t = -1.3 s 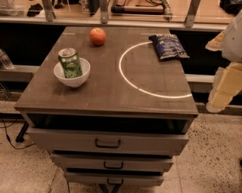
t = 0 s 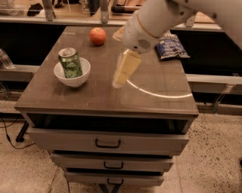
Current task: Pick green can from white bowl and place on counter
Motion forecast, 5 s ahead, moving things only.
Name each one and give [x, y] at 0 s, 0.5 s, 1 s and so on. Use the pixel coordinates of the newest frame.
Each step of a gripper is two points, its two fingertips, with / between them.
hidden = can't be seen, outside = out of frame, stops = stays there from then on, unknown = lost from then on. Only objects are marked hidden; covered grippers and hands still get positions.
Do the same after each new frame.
green can: [70, 64] [70, 64] [70, 64] [70, 64] [70, 64] [70, 64] [68, 63] [87, 47] [110, 28] [117, 28] [117, 37]
white bowl: [72, 72] [72, 72] [72, 72] [72, 72] [72, 72] [72, 72] [72, 72] [80, 72] [82, 72] stops
robot gripper: [117, 86]/[114, 37] [101, 81]/[98, 33] [92, 80]/[93, 33] [85, 79]/[90, 36] [75, 78]/[83, 41] [68, 74]/[75, 47] [62, 68]/[68, 52] [81, 51]/[87, 33] [103, 32]/[110, 13] [111, 32]/[117, 14] [111, 40]/[117, 24]

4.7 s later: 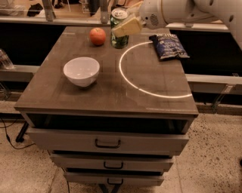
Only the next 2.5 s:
green can: [119, 29] [116, 41] [113, 53] [112, 55] stops
robot gripper: [113, 32]/[119, 14] [109, 44]/[116, 28] [107, 56]/[113, 40] [106, 59]/[113, 40] [115, 62]/[126, 33] [124, 63]/[140, 26]

